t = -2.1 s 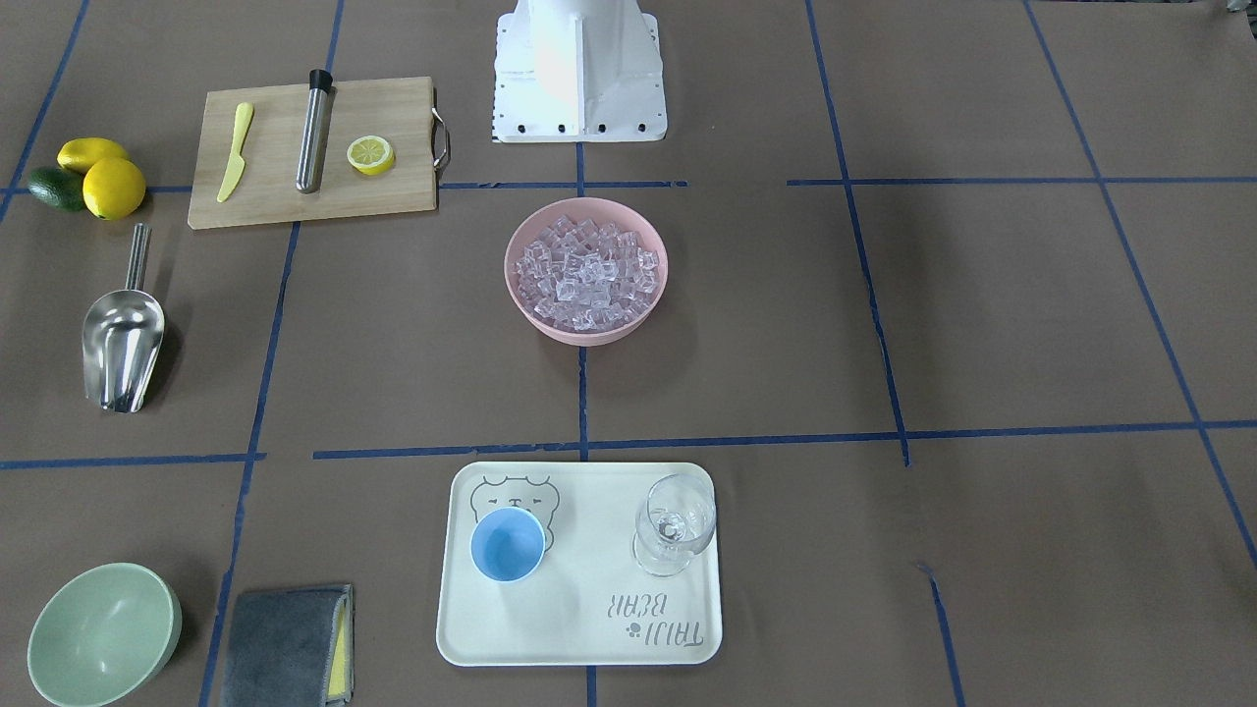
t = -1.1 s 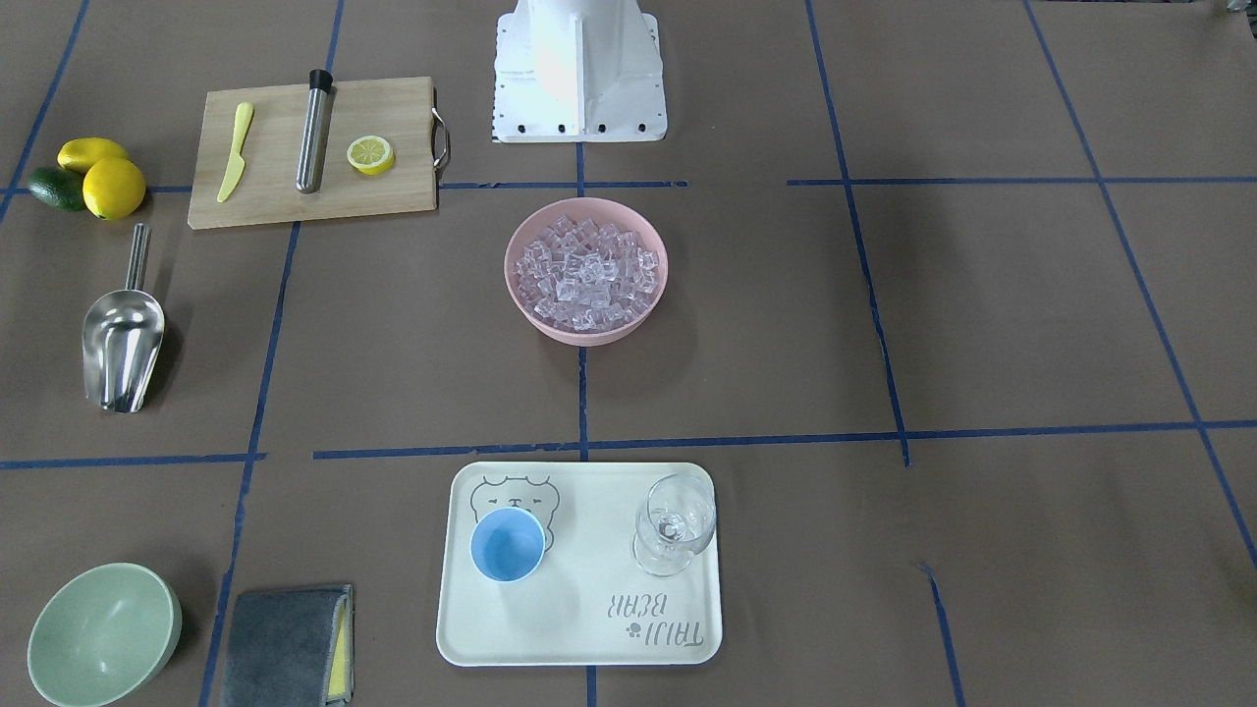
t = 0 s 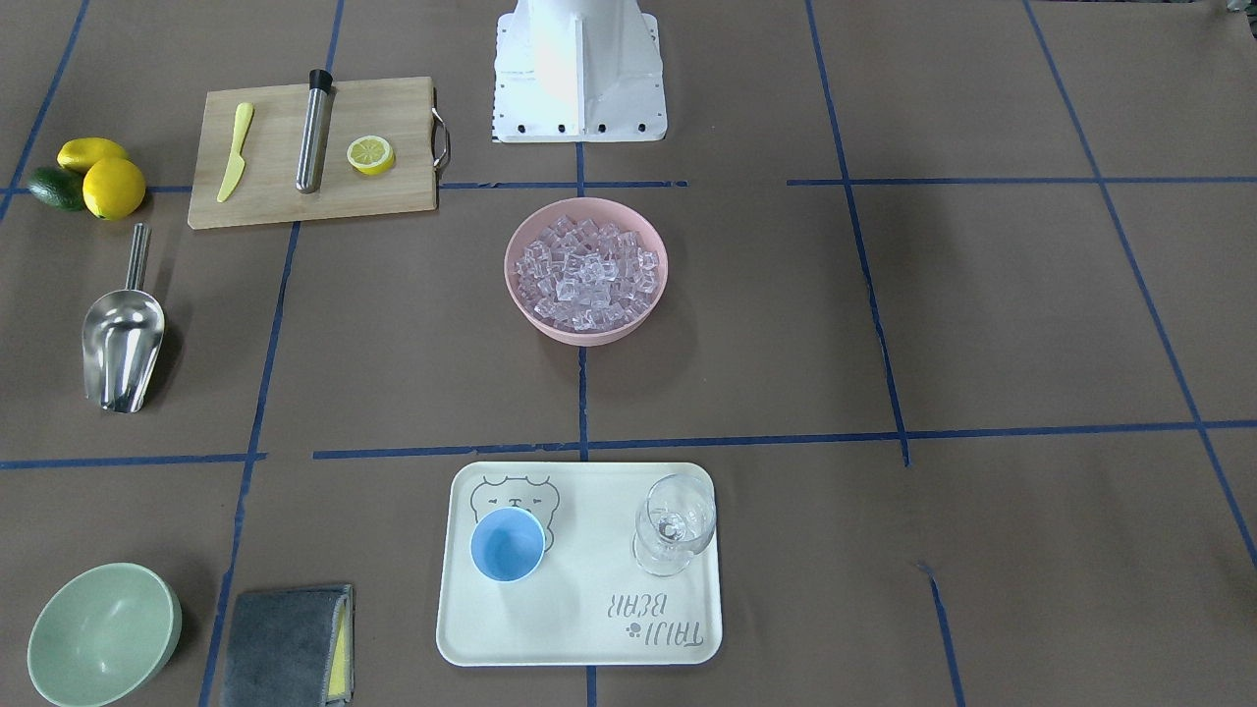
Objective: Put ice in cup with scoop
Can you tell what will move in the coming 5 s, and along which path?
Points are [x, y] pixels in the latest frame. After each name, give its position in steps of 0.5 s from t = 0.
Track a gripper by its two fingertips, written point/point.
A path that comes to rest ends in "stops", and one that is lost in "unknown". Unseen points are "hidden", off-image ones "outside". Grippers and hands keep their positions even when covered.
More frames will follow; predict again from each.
metal scoop: [124, 334] [124, 334] [124, 334] [124, 334] [124, 334] [127, 333] [148, 327] [206, 300] [264, 273] [339, 257] [423, 245]
robot's left gripper: outside outside outside outside outside outside outside outside/[1252, 255] [1200, 309]/[1131, 275] [1063, 341]/[1005, 287] [931, 344]/[889, 280]
robot's right gripper: outside [7, 230]/outside [116, 253]/[52, 266] [165, 258]/[101, 267] [180, 256]/[119, 263] [175, 259]/[138, 264] [166, 255]/[150, 259] [182, 230]/[167, 236] [254, 206]/[240, 214] [320, 199]/[306, 209] [390, 197]/[377, 208]

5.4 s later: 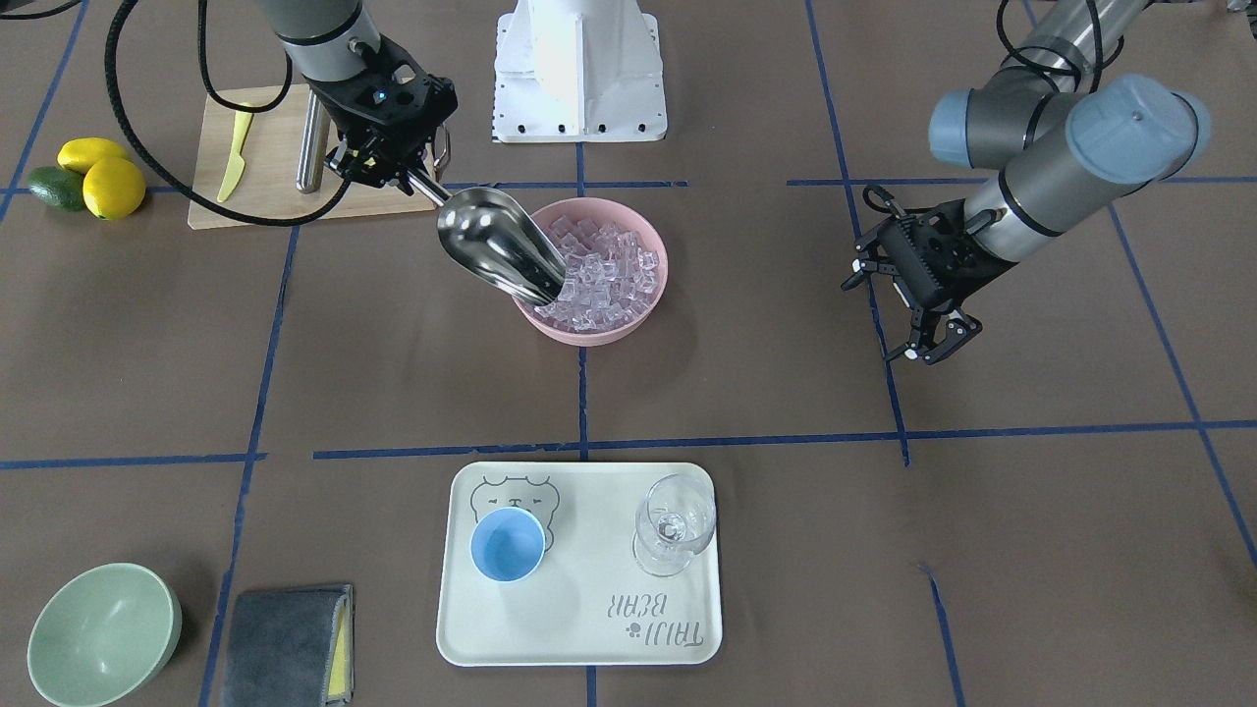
metal scoop: [489, 236] [489, 213] [480, 206] [471, 202] [472, 197] [477, 194] [483, 195] [500, 210] [518, 225] [530, 235] [533, 238]
robot's left gripper: [893, 354]/[853, 291] [866, 361]/[828, 299] [848, 361]/[814, 299] stops
robot's right gripper: [423, 179]/[410, 191] [407, 155]/[396, 167] [374, 138]/[363, 151] [383, 130]/[375, 144] [403, 132]/[395, 146] [395, 129]/[389, 143] [408, 128]/[402, 143] [430, 143]/[423, 157] [452, 156]/[444, 169] [443, 175]/[435, 188] [438, 185]/[430, 197]

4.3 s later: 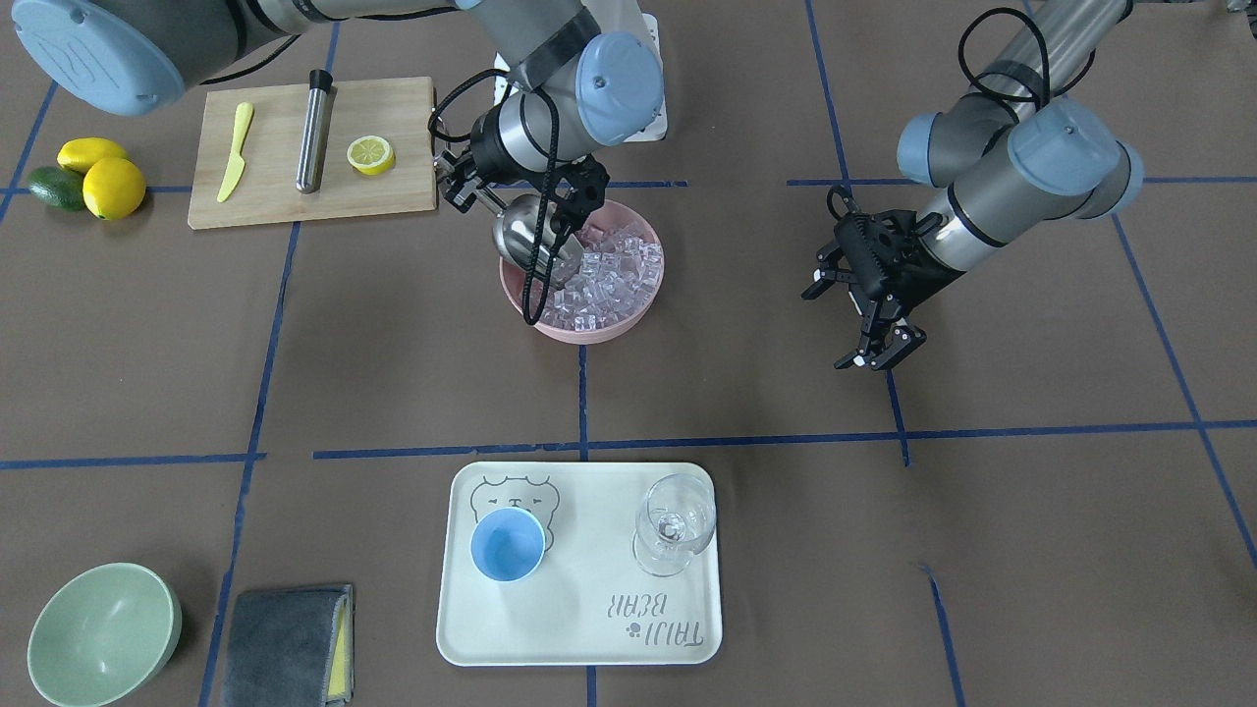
metal scoop: [528, 234] [531, 237] [535, 240] [537, 244] [537, 250] [538, 256] [545, 255] [550, 256] [554, 259] [561, 256] [568, 253]
robot's right gripper: [455, 171]/[446, 183] [436, 180]/[427, 193] [449, 190]/[441, 203] [452, 200]/[444, 213] [457, 211]/[449, 224] [458, 217]/[450, 230] [466, 210]/[458, 222] [470, 213]/[462, 225] [475, 217]/[466, 229] [479, 211]/[470, 224] [483, 206]/[474, 218]

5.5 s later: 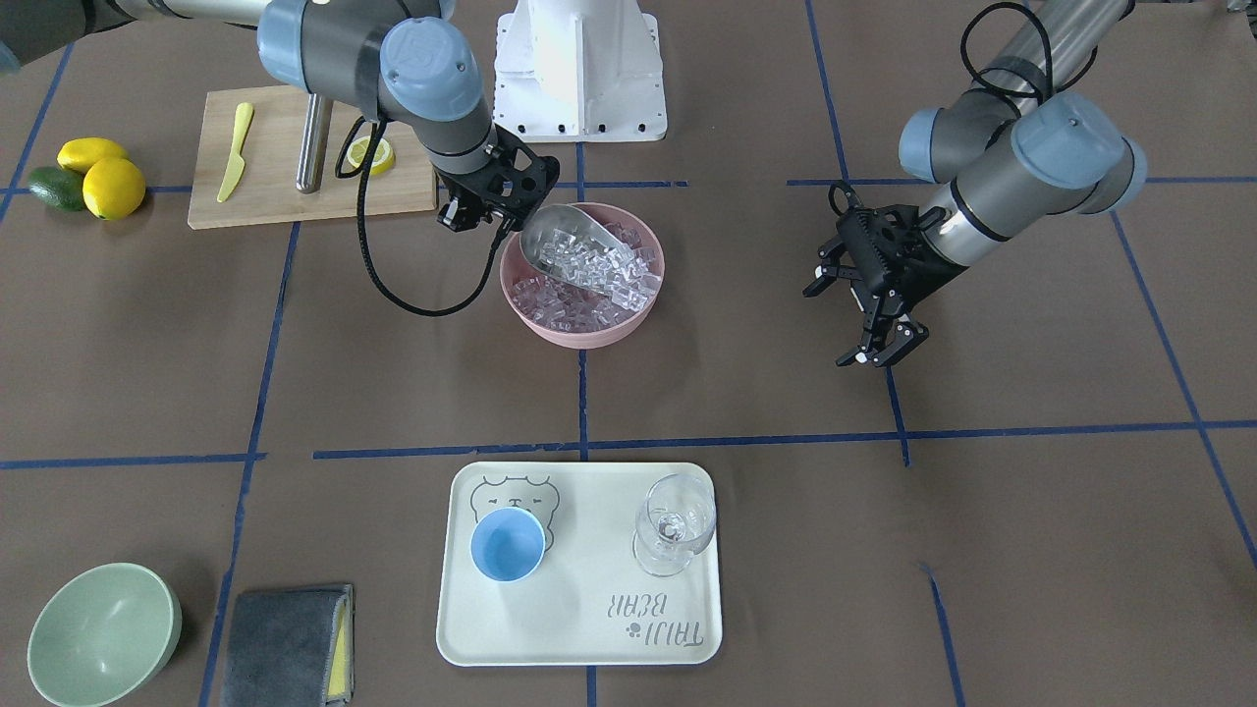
metal scoop: [575, 249] [571, 248] [566, 246] [565, 244] [554, 256] [526, 291] [500, 332] [483, 393] [467, 455] [457, 477] [453, 480]
robot's right gripper: [497, 205]/[488, 217] [502, 207]/[494, 219] [499, 209]/[491, 221] [497, 208]/[488, 220] [497, 202]/[488, 215] [476, 215]/[465, 228] [444, 261]/[431, 274] [429, 329]/[414, 341] [410, 365]/[394, 377] [400, 376]/[384, 388] [383, 372]/[366, 384]

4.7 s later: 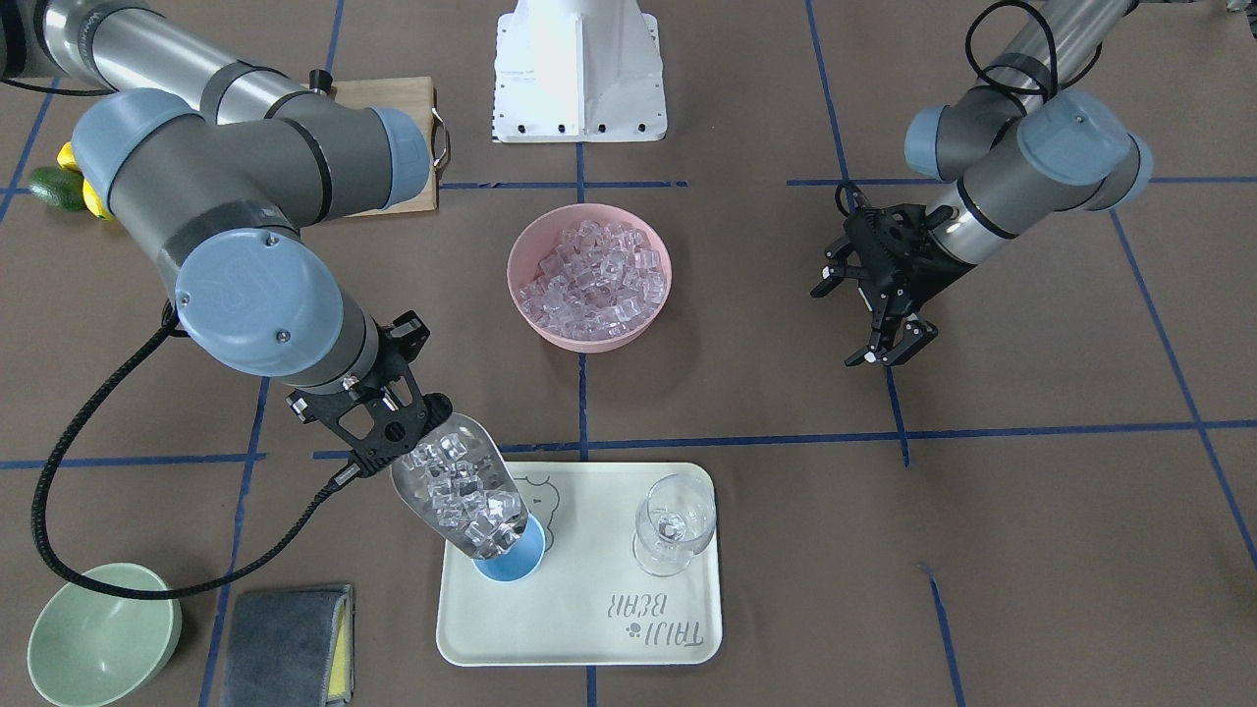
metal scoop: [454, 479] [452, 481] [450, 483] [444, 478] [437, 470] [429, 464] [418, 457] [408, 451] [350, 421] [270, 382] [216, 362]
robot's right gripper: [390, 374]/[374, 386] [381, 373]/[364, 386] [372, 371]/[355, 384] [358, 363]/[341, 377] [341, 354]/[324, 368] [327, 350]/[310, 365] [310, 346]/[294, 362] [297, 343]/[281, 359] [251, 319]/[234, 334] [212, 276]/[194, 286] [166, 263]/[148, 269]

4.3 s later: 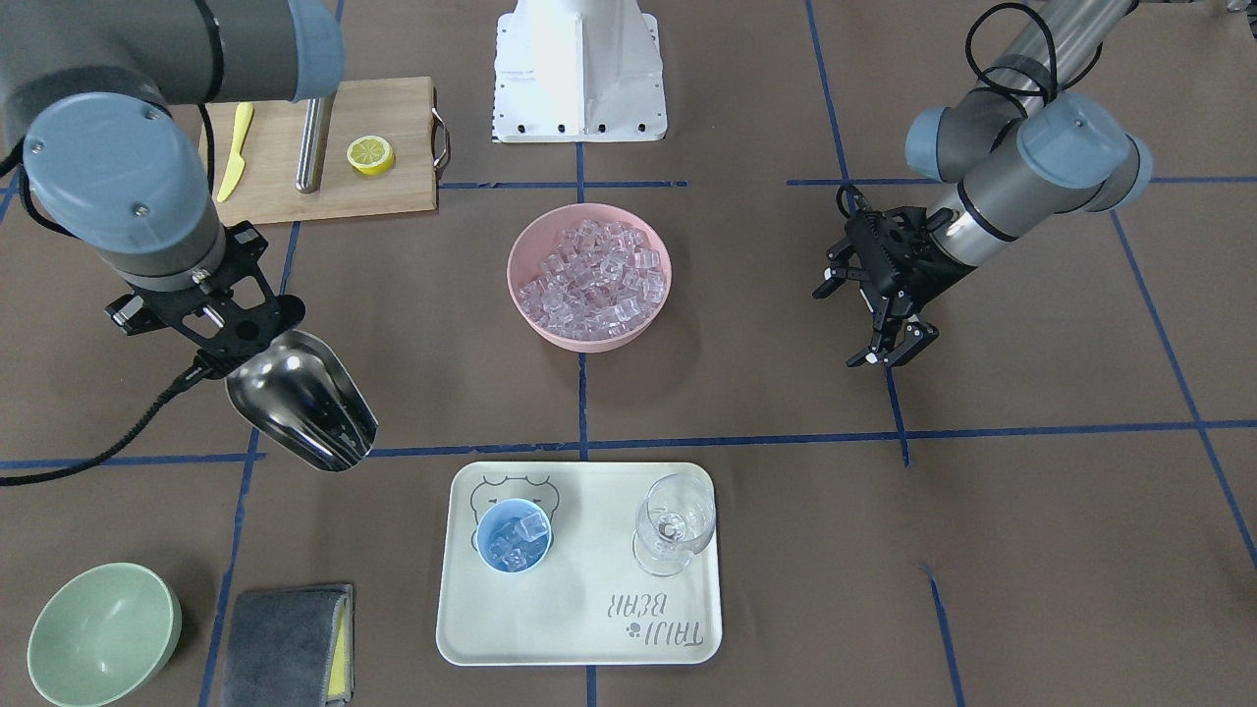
metal scoop: [293, 391] [238, 371] [184, 351] [130, 331] [122, 331] [117, 333] stops
robot's left gripper: [855, 363]/[823, 302] [855, 362]/[823, 301] [854, 361]/[821, 300] [855, 361]/[822, 299] [854, 359]/[822, 298] [853, 358]/[820, 296] [852, 357]/[819, 295] [852, 357]/[819, 296] [854, 358]/[821, 296] [928, 372]/[884, 315] [1188, 385]/[1107, 344]
robot's right gripper: [218, 294]/[200, 306] [186, 261]/[168, 269] [160, 272]/[142, 275] [168, 255]/[152, 257] [164, 249]/[149, 251] [162, 254]/[146, 255] [160, 256]/[144, 256] [164, 260]/[148, 260] [177, 258]/[135, 259] [173, 228]/[105, 233] [70, 240]/outside

